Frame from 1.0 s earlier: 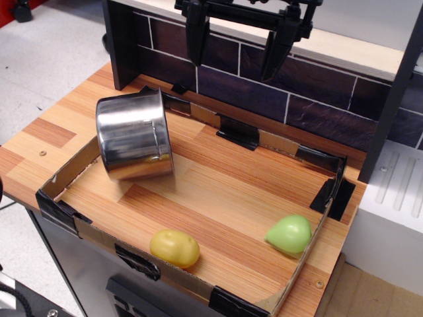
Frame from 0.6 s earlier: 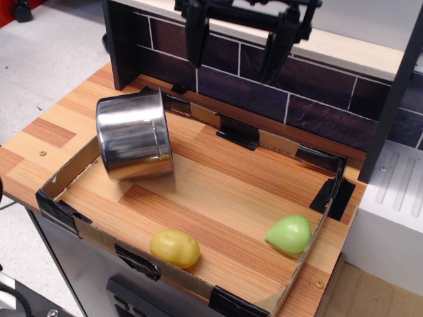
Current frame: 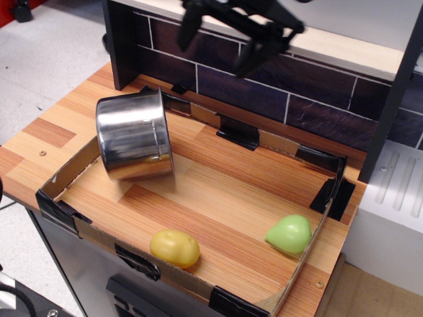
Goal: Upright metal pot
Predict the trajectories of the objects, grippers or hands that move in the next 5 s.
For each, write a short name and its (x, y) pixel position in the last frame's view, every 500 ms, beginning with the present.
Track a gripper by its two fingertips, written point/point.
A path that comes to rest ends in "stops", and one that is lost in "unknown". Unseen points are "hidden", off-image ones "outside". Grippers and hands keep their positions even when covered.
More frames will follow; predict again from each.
metal pot: (135, 135) (135, 135) (135, 135) (135, 135) (135, 136) (156, 134) (165, 129) (152, 125) (151, 125) (144, 132) (144, 132)
black robot gripper: (182, 51)/(239, 77) (151, 76)/(205, 100) (133, 84)/(185, 106) (117, 92)/(166, 117) (114, 106)/(156, 126) (126, 109)/(142, 117) (119, 111)/(134, 116) (102, 114)/(121, 118) (96, 119)/(122, 124) (77, 77)/(133, 89) (72, 42)/(132, 54)

